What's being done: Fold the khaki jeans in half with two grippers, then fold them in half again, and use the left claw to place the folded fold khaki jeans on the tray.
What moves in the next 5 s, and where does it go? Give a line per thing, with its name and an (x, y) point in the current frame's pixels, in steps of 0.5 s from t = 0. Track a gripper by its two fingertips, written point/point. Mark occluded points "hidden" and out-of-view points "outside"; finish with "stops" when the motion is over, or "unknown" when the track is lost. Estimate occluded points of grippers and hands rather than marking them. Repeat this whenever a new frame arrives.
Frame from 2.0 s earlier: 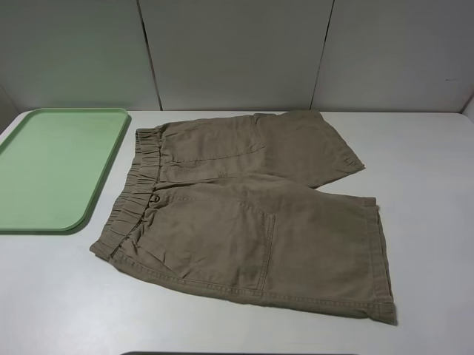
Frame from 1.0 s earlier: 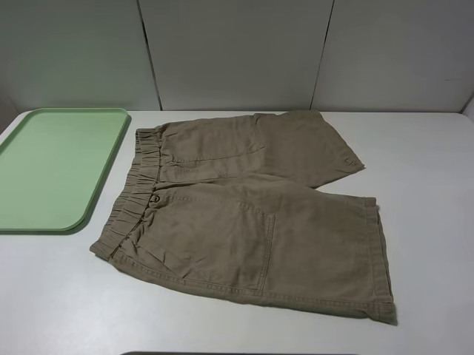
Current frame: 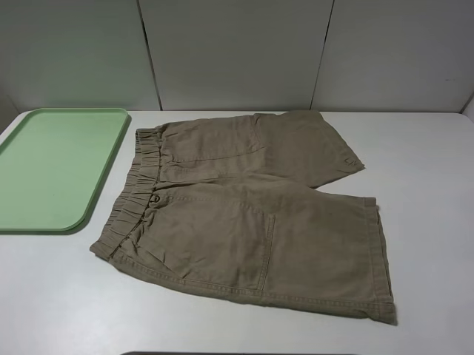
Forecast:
left gripper: outside outside outside (40, 242)/(6, 171) (57, 246)/(37, 176) (83, 253)/(85, 184) (103, 251)/(111, 187) (114, 252)/(126, 192) (123, 260)/(137, 204) (120, 267)/(136, 212) (114, 271)/(134, 216)
right gripper: outside outside outside (427, 233)/(465, 149) (427, 259)/(456, 175) (428, 298)/(441, 214) (404, 301)/(411, 223) (380, 311)/(381, 239) (374, 323)/(371, 252) (366, 326)/(365, 257) (361, 329)/(361, 261)

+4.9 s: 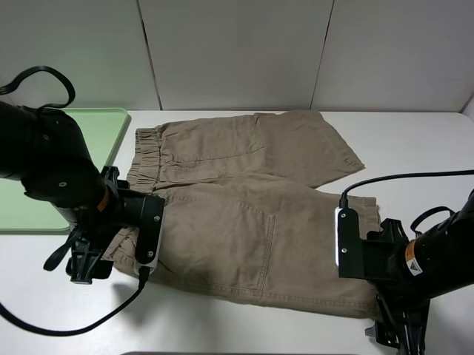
khaki shorts: (250, 214) (250, 214) (250, 214) (249, 214) (246, 211) (243, 205) (242, 202) (241, 222) (236, 200) (213, 193) (220, 197)
left gripper: (118, 269)/(136, 214) (99, 278)/(130, 223) (94, 286)/(128, 231) (102, 281)/(125, 241) (115, 266)/(124, 248) (116, 243)/(119, 237) (96, 227)/(98, 221) (69, 266)/(71, 259) (71, 254)/(71, 247) (58, 196)/(56, 189) (55, 195)/(41, 169)
right gripper: (365, 331)/(364, 263) (350, 322)/(351, 256) (348, 324)/(348, 259) (344, 308)/(345, 271) (340, 293)/(341, 277) (340, 270)/(341, 264) (360, 257)/(361, 249) (397, 245)/(396, 236) (374, 192)/(376, 183) (325, 153)/(326, 147) (314, 144)/(316, 134)

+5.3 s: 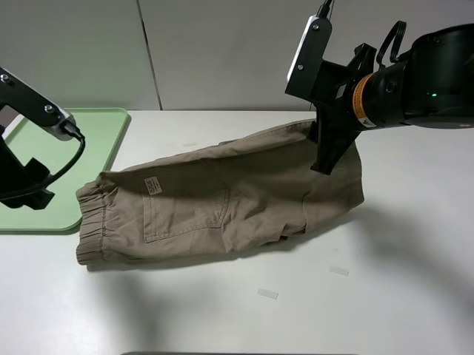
left gripper: (54, 195)/(33, 158) (46, 166)/(32, 138) (37, 138)/(31, 118) outside outside outside outside outside outside outside outside
right gripper: (308, 138)/(310, 127) (324, 137)/(323, 122) (341, 136)/(336, 117) outside outside outside outside outside outside outside outside

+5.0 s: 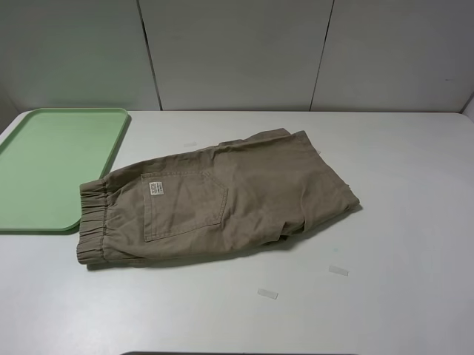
right gripper: outside outside (392, 115)/(358, 103) (359, 117)/(337, 116) (341, 133)/(329, 130) (326, 151)/(322, 142) (314, 163)/(311, 154) (316, 166)/(316, 155) (307, 170)/(314, 155) (292, 173)/(299, 157) (289, 178)/(292, 168)

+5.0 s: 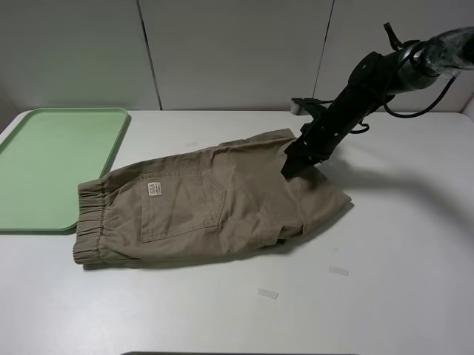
khaki shorts: (215, 203) (251, 201) (335, 189) (329, 187) (308, 189) (285, 193) (279, 193) (277, 192) (274, 191) stops
right gripper: (286, 178)/(289, 168) (328, 179)/(327, 171) (404, 164)/(401, 158) (374, 147)/(372, 142) (330, 143)/(328, 137) (287, 149)/(286, 143) (267, 155)/(269, 148) (253, 155)/(264, 147) (241, 154)/(269, 140) (298, 140)/(316, 130) (401, 119)/(391, 118)

